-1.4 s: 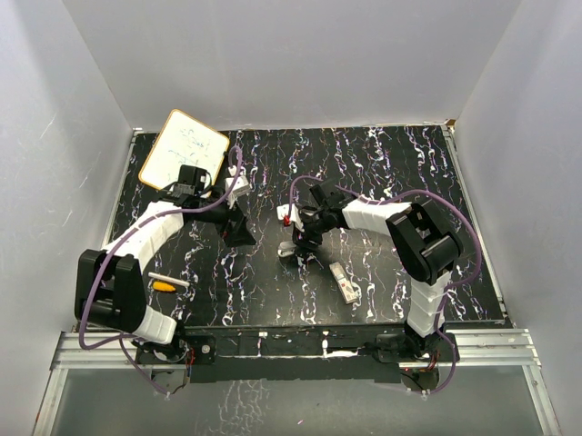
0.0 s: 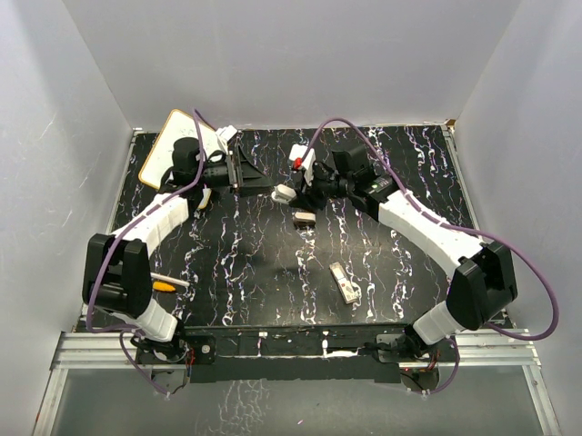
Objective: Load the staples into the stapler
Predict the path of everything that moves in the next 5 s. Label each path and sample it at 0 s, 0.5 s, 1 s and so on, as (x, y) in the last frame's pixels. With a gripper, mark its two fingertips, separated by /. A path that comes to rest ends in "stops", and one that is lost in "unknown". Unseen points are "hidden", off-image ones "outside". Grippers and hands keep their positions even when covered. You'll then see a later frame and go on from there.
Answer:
small pale blue stapler: (287, 195) (289, 199) (291, 206) (295, 219) (302, 240) (301, 245) stops
robot's left gripper: (271, 190)/(276, 183) (280, 201)/(285, 191) (284, 200)/(285, 196) (267, 201)/(279, 193) (233, 185)/(257, 190) (220, 183)/(247, 190) (191, 174)/(224, 182) (166, 172)/(202, 178) (159, 175)/(197, 182) (152, 173)/(190, 178) (144, 177)/(183, 179)
robot's right gripper: (289, 203)/(293, 194) (288, 203)/(291, 194) (289, 205)/(292, 196) (301, 227)/(303, 218) (307, 250)/(307, 241) (306, 251)/(306, 241) (321, 247)/(328, 222) (351, 177)/(383, 164) (379, 155)/(418, 145) (401, 159)/(442, 152) (404, 166)/(444, 159)

